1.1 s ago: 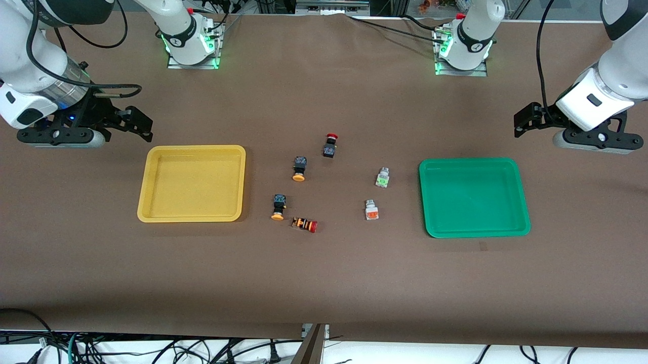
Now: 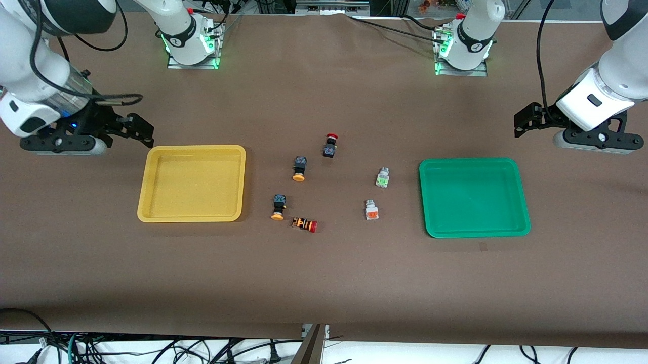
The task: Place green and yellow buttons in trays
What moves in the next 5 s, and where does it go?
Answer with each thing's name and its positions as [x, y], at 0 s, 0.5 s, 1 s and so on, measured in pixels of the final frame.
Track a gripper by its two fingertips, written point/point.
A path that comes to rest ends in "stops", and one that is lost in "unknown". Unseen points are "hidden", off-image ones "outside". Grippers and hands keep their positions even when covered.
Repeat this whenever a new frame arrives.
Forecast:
black button with yellow cap: [278, 207] [278, 207] [278, 207] [279, 207] [280, 207] [250, 205] [197, 185] hidden [191, 184] stops
white and green button: [383, 178] [383, 178] [383, 178] [383, 178] hidden hidden hidden [455, 186] hidden hidden hidden
robot's left gripper: [516, 135]/[556, 139] [499, 143]/[537, 149] [422, 171]/[453, 178] [373, 179]/[400, 185] [372, 177]/[392, 182] [386, 178]/[397, 181] [451, 189]/[463, 192] [442, 192]/[463, 198] [410, 203]/[441, 209] [364, 214]/[391, 219] [362, 209]/[385, 212]
robot's right gripper: [113, 144]/[150, 145] [181, 175]/[214, 174] [255, 197]/[280, 199] [269, 205]/[292, 208] [276, 211]/[288, 212] [243, 210]/[256, 210] [193, 190]/[206, 189] [195, 185]/[215, 185] [255, 175]/[278, 180] [295, 170]/[317, 176] [292, 178]/[302, 181]

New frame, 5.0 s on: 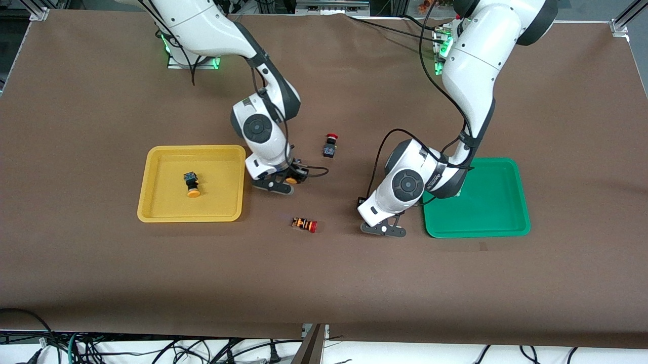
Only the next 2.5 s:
black button with yellow cap: [294, 173] [227, 180] [211, 182] stops
robot's left gripper: [363, 209]/[385, 212] [384, 205]/[396, 207] [467, 208]/[481, 212] [471, 210]/[491, 217] [504, 181]/[542, 192] [528, 143]/[572, 151]
robot's right gripper: [290, 179]/[300, 181] [222, 188]/[234, 188] [207, 184]/[229, 186] [201, 180]/[230, 181] [154, 139]/[188, 137] [110, 126]/[146, 123]

